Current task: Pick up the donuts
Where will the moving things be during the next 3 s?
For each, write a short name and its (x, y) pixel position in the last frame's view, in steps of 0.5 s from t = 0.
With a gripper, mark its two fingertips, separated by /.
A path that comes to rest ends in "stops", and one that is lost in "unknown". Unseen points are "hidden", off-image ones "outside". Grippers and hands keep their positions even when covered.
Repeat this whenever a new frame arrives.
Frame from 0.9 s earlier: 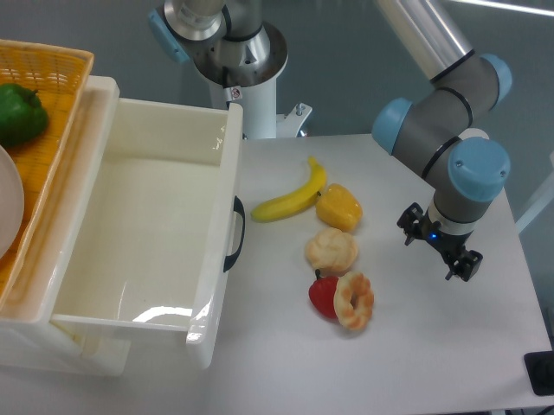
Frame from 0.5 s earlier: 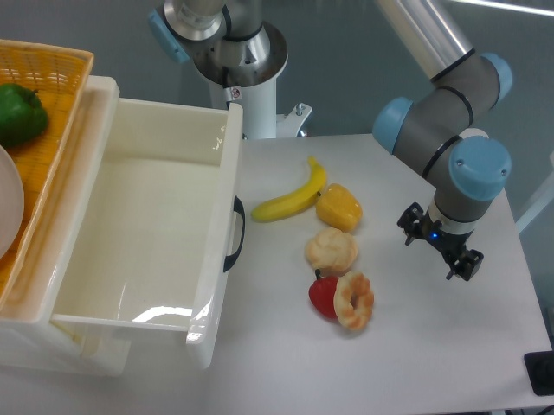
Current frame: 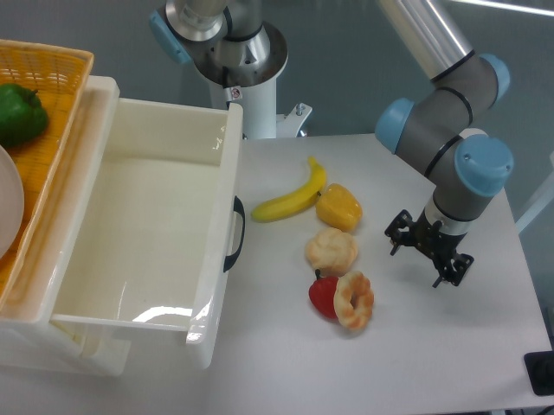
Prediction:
glazed donut: (354, 301) (354, 301) (354, 301) (354, 301) (353, 300) (363, 301) (368, 301)
gripper: (437, 282)/(397, 253) (426, 280)/(384, 255) (385, 293)/(343, 269) (369, 287)/(332, 265) (356, 281)/(342, 273) (353, 277)/(353, 277) (375, 281)/(375, 281)

